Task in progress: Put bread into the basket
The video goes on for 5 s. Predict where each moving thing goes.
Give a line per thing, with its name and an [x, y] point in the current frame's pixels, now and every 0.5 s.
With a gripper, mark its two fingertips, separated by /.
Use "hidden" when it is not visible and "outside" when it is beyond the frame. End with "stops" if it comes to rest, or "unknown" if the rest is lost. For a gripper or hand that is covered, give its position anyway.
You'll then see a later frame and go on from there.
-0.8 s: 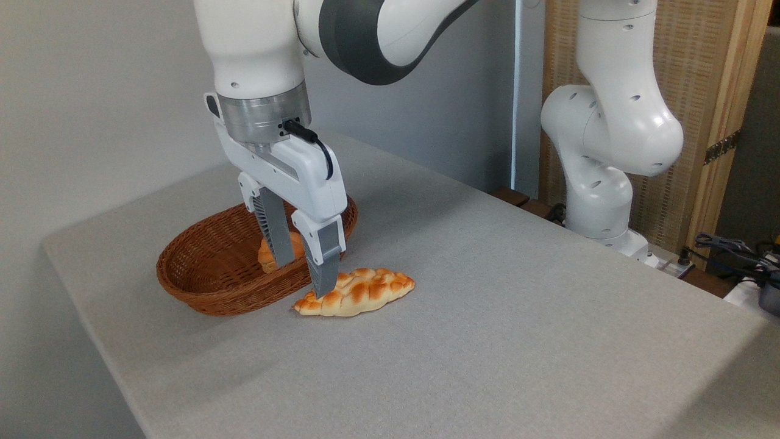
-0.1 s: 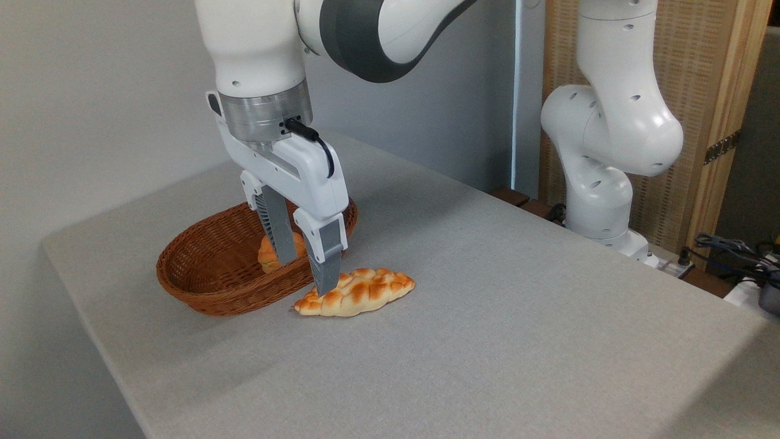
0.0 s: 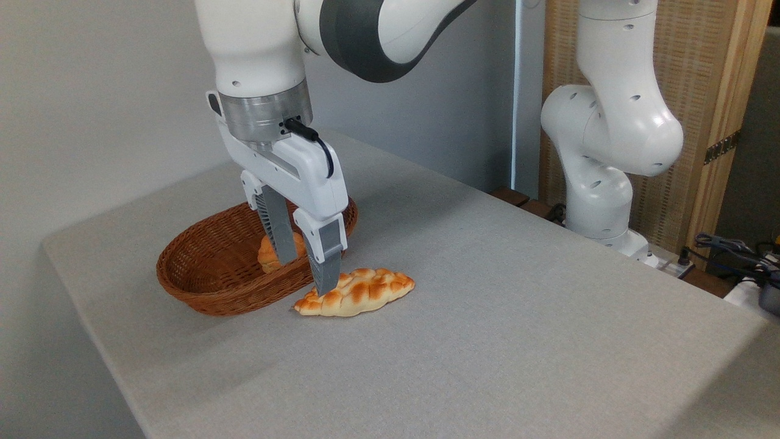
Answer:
long golden croissant bread: [355, 293] [355, 293] [355, 293] [355, 293] [355, 293] [356, 294] [356, 294] [315, 272] [284, 244] [273, 224] [276, 233]
white robot gripper with gray fingers: [325, 294]/[288, 262] [350, 293]/[339, 256] [373, 304]/[372, 260] [358, 309]/[364, 268] [356, 310]/[364, 271] [360, 316]/[368, 276] [360, 312]/[367, 278] [326, 286]/[327, 257] [299, 255]/[295, 231] [289, 234]/[282, 212] [290, 238]/[282, 213]

